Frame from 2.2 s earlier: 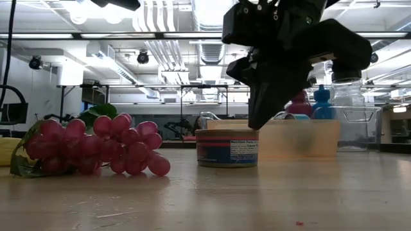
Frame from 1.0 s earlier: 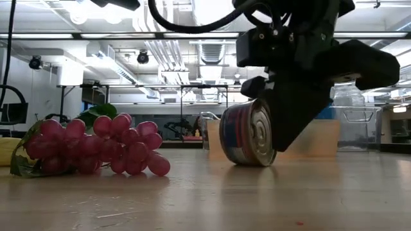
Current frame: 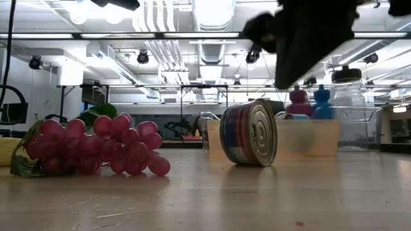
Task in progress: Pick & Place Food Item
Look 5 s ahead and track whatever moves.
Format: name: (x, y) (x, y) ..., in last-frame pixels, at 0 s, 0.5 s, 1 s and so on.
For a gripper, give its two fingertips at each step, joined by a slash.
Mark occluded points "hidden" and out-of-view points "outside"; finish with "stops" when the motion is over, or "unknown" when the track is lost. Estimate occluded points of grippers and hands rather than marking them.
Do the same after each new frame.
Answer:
robot's right gripper: (282, 89)/(282, 89) (261, 62)/(261, 62) (261, 63)/(261, 63) (261, 63)/(261, 63) (261, 63)/(261, 63) (261, 65)/(261, 65) (261, 64)/(261, 65) (262, 66)/(262, 66) (259, 70)/(241, 69) (256, 83)/(227, 79) (261, 88)/(223, 82)

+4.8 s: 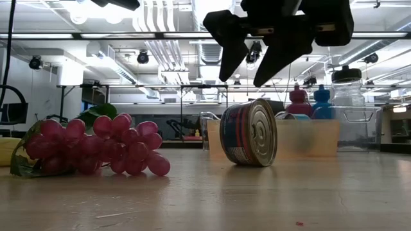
tuna can with blue and red label: (249, 133) (249, 133) (249, 133) (249, 133) (250, 132) (253, 131) (249, 130) (247, 126) (229, 118) (219, 113) (219, 114)
robot's right gripper: (256, 83)/(225, 79) (259, 101)/(217, 91) (263, 120)/(218, 107) (266, 131)/(220, 117) (261, 128)/(223, 119) (258, 133)/(236, 127) (255, 130)/(233, 125) (245, 124)/(231, 124) (221, 115)/(216, 117) (211, 110)/(213, 115) (211, 110)/(218, 118)

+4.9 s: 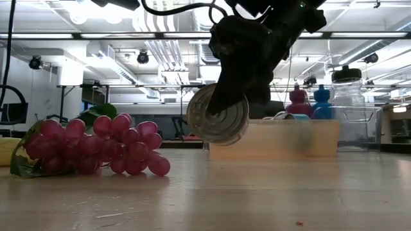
tuna can with blue and red label: (218, 114) (225, 114) (243, 76) (266, 98) (272, 112) (273, 123) (274, 128) (276, 131) stops
robot's right gripper: (210, 110)/(217, 118) (217, 110)/(223, 118) (234, 73)/(241, 82) (252, 93)/(264, 96) (263, 110)/(277, 111) (264, 122)/(277, 122) (264, 125)/(278, 125) (268, 129)/(282, 128) (265, 129)/(284, 128) (265, 119)/(283, 119) (261, 83)/(278, 87)

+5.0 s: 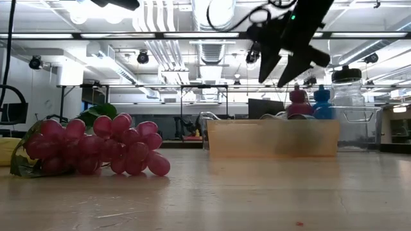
robot's left gripper: (137, 8)/(135, 6) (137, 8)/(135, 6) (137, 8)/(135, 6) (138, 5)/(136, 3) (91, 11)/(86, 8) (117, 31)/(109, 26) (126, 43)/(107, 34) (130, 83)/(115, 78) (131, 119)/(120, 114) (133, 122)/(122, 119) (128, 129)/(125, 128)
robot's right gripper: (261, 83)/(278, 87) (258, 51)/(272, 60) (258, 8)/(266, 28) (267, 18)/(273, 37) (268, 18)/(273, 36) (267, 17)/(273, 37) (264, 11)/(270, 32) (269, 9)/(271, 32) stops

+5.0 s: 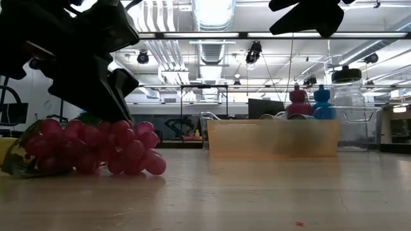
bunch of red grapes: (87, 148) (87, 148) (156, 120) (175, 80) (194, 62) (212, 65) (223, 87) (229, 100) hidden hidden hidden
robot's left gripper: (128, 129)/(125, 128) (127, 126)/(127, 126) (165, 79)/(165, 79) (177, 43)/(176, 43) (201, 39)/(201, 39) (215, 42)/(215, 42) (228, 63)/(228, 63) (232, 92)/(232, 92) (230, 96)/(232, 97) (226, 82)/(230, 82) (205, 47)/(207, 45)
robot's right gripper: (270, 9)/(271, 31) (270, 9)/(271, 32) (271, 10)/(271, 31) (271, 10)/(271, 31) (271, 10)/(271, 31) (267, 12)/(269, 31) (268, 13)/(269, 32) (268, 14)/(270, 33) (268, 15)/(270, 33) (269, 15)/(270, 34) (271, 18)/(272, 37)

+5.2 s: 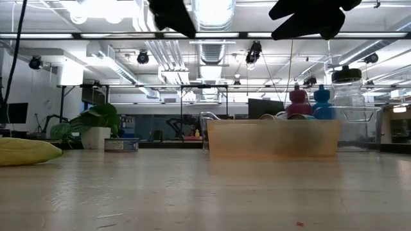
robot's left gripper: (193, 38)/(194, 35) (147, 25)/(143, 22) (107, 29)/(99, 23) (102, 46)/(93, 40) (100, 50)/(90, 44) (90, 71)/(66, 61) (74, 95)/(57, 91) (40, 136)/(25, 140) (32, 139)/(17, 141) (25, 161)/(8, 165) (21, 161)/(16, 162)

